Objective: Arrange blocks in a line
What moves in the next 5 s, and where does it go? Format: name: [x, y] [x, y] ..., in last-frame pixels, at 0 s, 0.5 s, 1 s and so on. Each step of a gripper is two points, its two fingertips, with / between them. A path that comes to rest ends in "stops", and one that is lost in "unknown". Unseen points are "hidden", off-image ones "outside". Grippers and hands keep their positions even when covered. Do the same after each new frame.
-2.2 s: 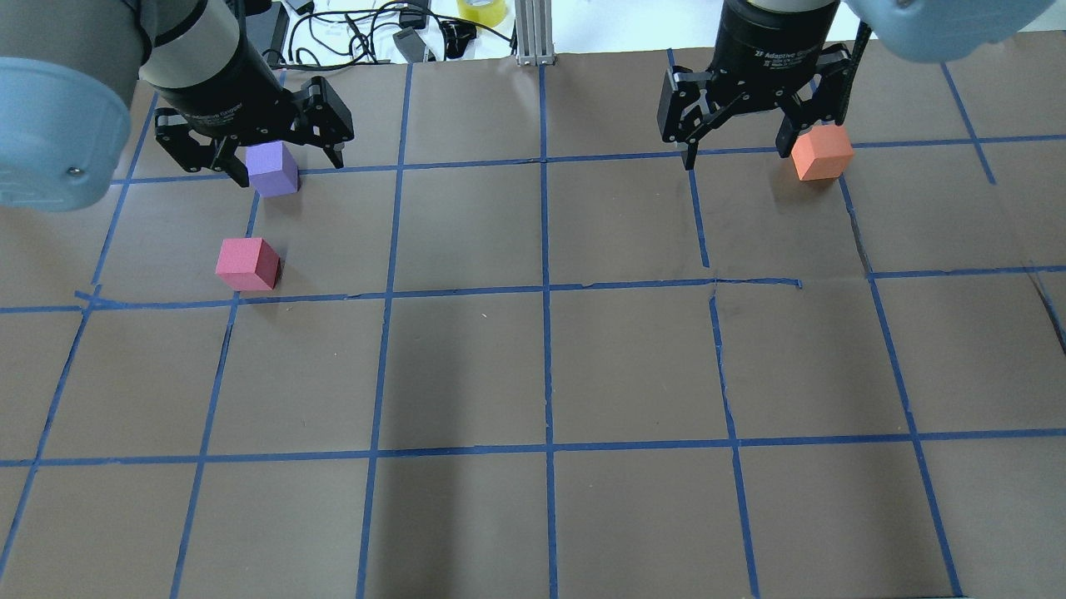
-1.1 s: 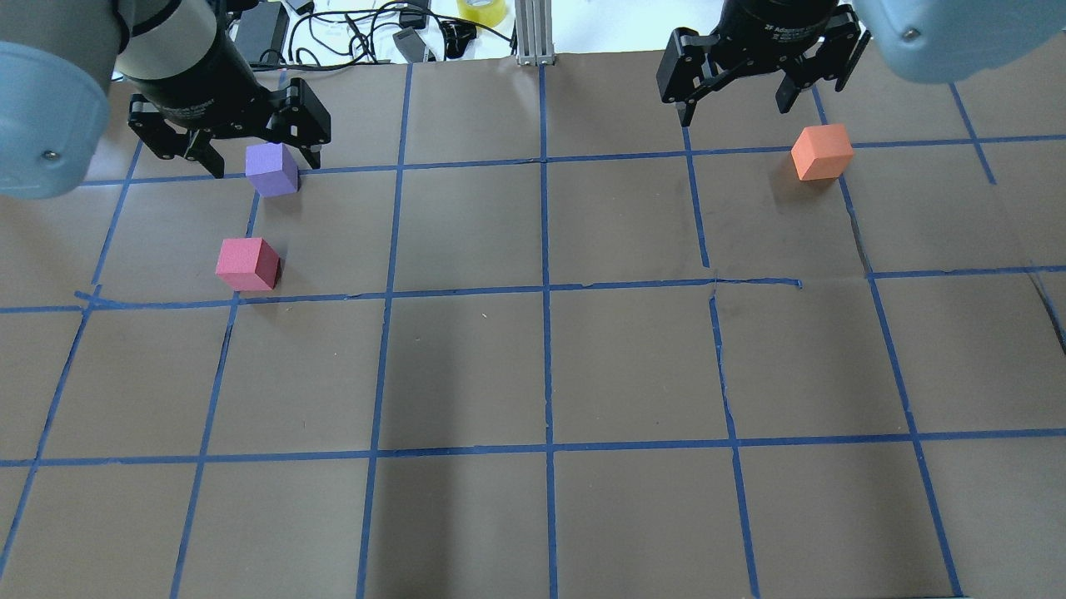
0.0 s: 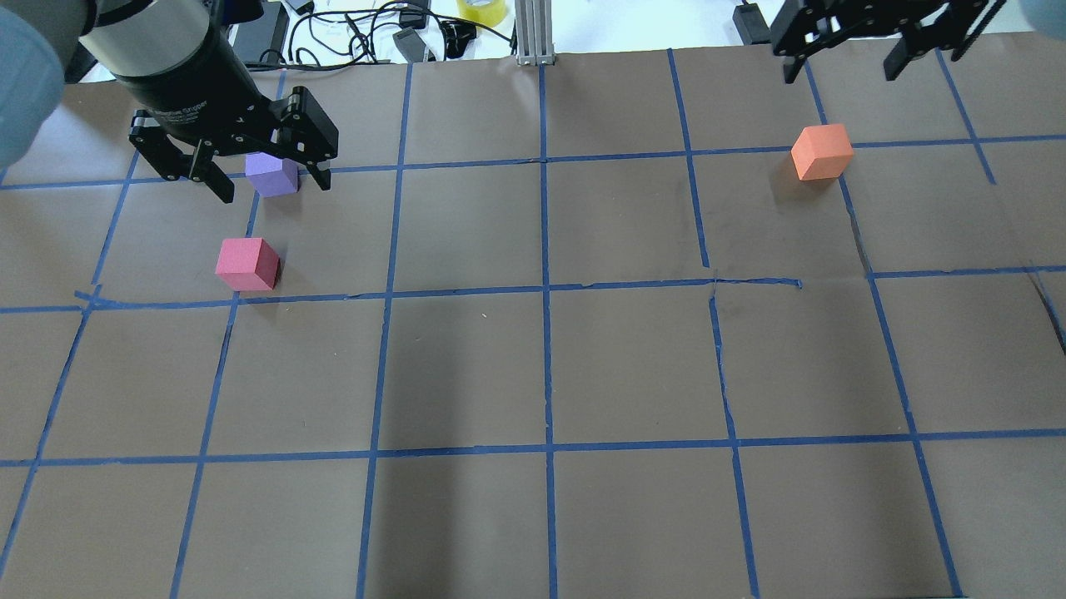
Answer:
orange block: [821, 151] [821, 151] [821, 151] [821, 151] [821, 151] [820, 151] [818, 151] [790, 151] [688, 156] [579, 162] [549, 169]
robot's left gripper: [237, 197]/[325, 184] [241, 204]/[328, 198] [241, 207]/[327, 205] [250, 212]/[335, 211] [250, 221]/[335, 221] [254, 227]/[336, 226] [255, 224]/[338, 222] [251, 223]/[335, 221] [247, 222]/[332, 216] [242, 221]/[328, 214] [219, 219]/[306, 213]
robot's right gripper: [795, 73]/[887, 71] [857, 46]/[935, 40] [821, 102]/[879, 88] [810, 140]/[861, 127] [811, 156]/[862, 148] [801, 153]/[851, 151] [801, 153]/[834, 152] [780, 152]/[813, 151] [635, 157]/[668, 157] [555, 160]/[590, 163] [518, 168]/[552, 170]

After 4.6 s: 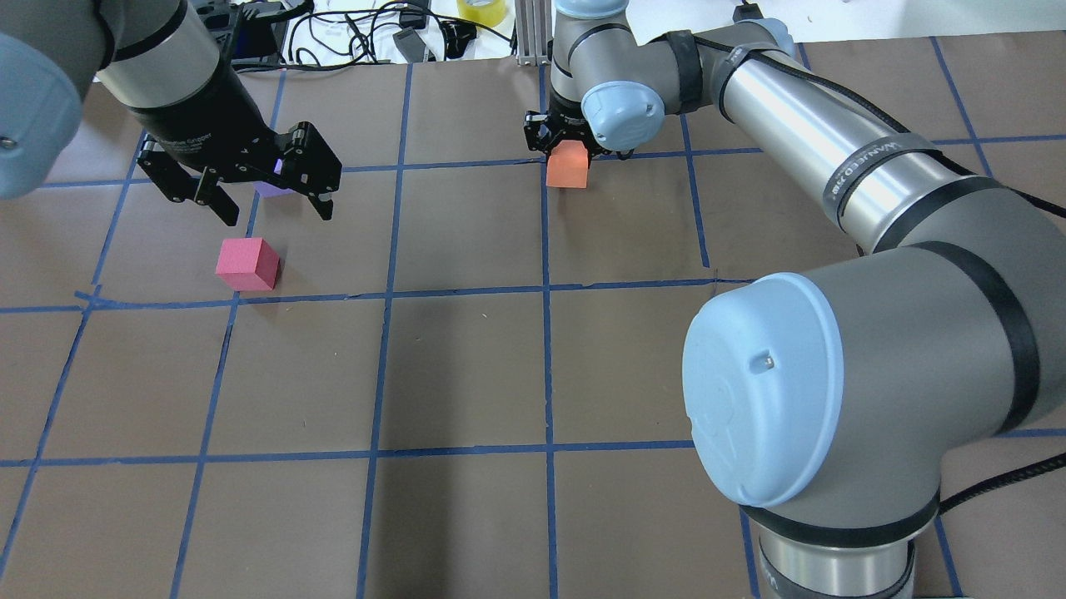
orange block: [568, 163] [547, 170] [528, 176] stops
robot's left gripper: [241, 220]/[327, 214] [216, 219]/[303, 213] [203, 219]/[289, 214] [207, 213]/[291, 207] [207, 210]/[291, 204] [207, 207]/[291, 201] [240, 188]/[321, 181] [350, 167]/[419, 156] [439, 161]/[499, 149] [481, 159]/[536, 146] [494, 162]/[547, 149]
robot's right gripper: [550, 161]/[585, 163] [517, 168]/[551, 170] [514, 175]/[548, 176] [513, 175]/[546, 177] [502, 175]/[544, 178] [532, 118]/[590, 120] [648, 66]/[724, 68] [717, 162]/[798, 165] [717, 130]/[804, 135] [733, 180]/[827, 186] [726, 143]/[819, 151]

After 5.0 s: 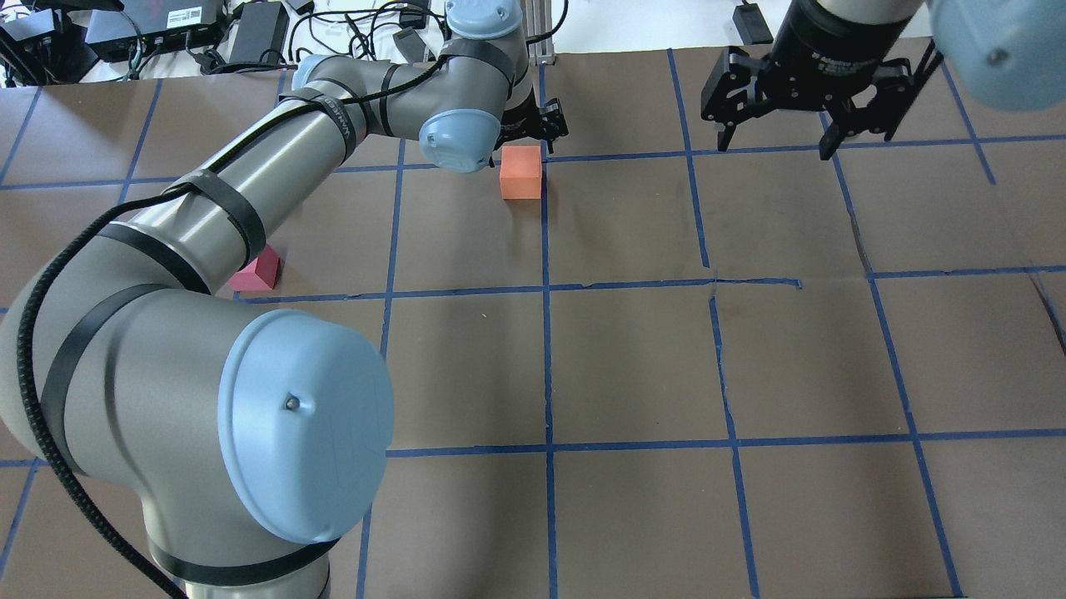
orange block: [521, 173] [521, 173] [517, 169] [492, 157] [403, 134] [294, 155] [256, 172] [242, 187] [249, 196] [255, 207] [257, 208]
robot's left gripper: [494, 161]/[547, 148] [496, 178]/[547, 165] [507, 180]/[546, 169] [483, 162]/[516, 155] [388, 137]/[422, 126] [285, 159]/[319, 151] [231, 179]/[264, 174] [234, 193]/[267, 189] [241, 204]/[273, 199] [246, 214]/[278, 210] [248, 216]/[279, 211]
robot's right gripper: [727, 147]/[819, 155] [733, 183]/[828, 190] [731, 179]/[823, 184] [733, 175]/[825, 179] [733, 175]/[825, 179] [732, 172]/[824, 175] [729, 174]/[819, 168] [727, 170]/[817, 161] [713, 168]/[801, 161] stops

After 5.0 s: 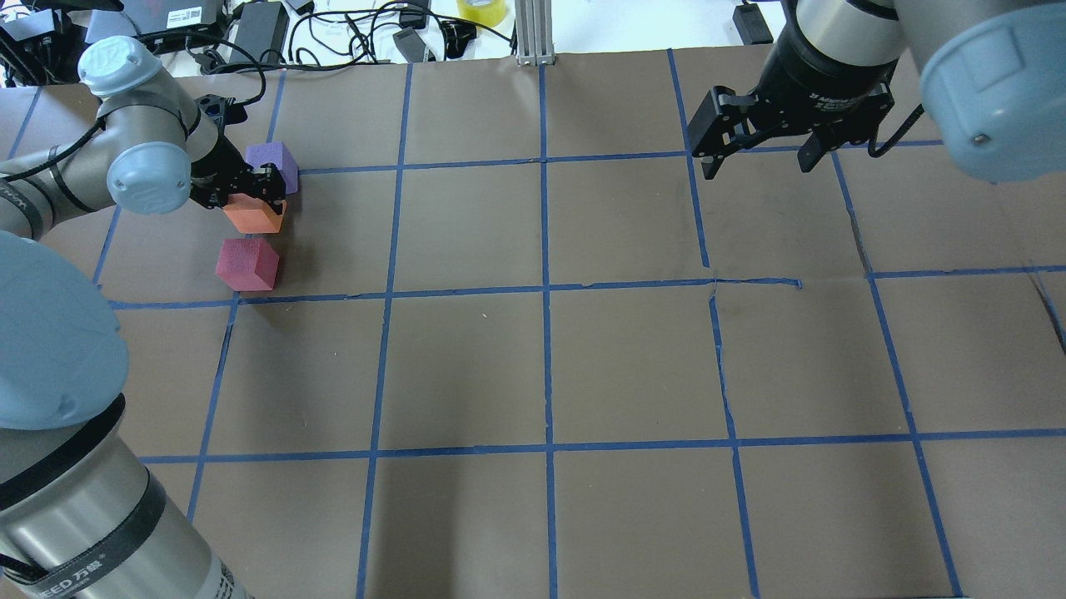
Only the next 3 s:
robot's left gripper: [247, 215]/[279, 211] [250, 219]/[282, 214] [249, 219]/[283, 213] [240, 208]/[291, 199] [243, 192]/[299, 184] [261, 177]/[323, 172] [276, 164]/[353, 164]
robot's right gripper: [711, 170]/[799, 164] [710, 170]/[798, 164] [713, 176]/[801, 169] [712, 190]/[798, 183] stops

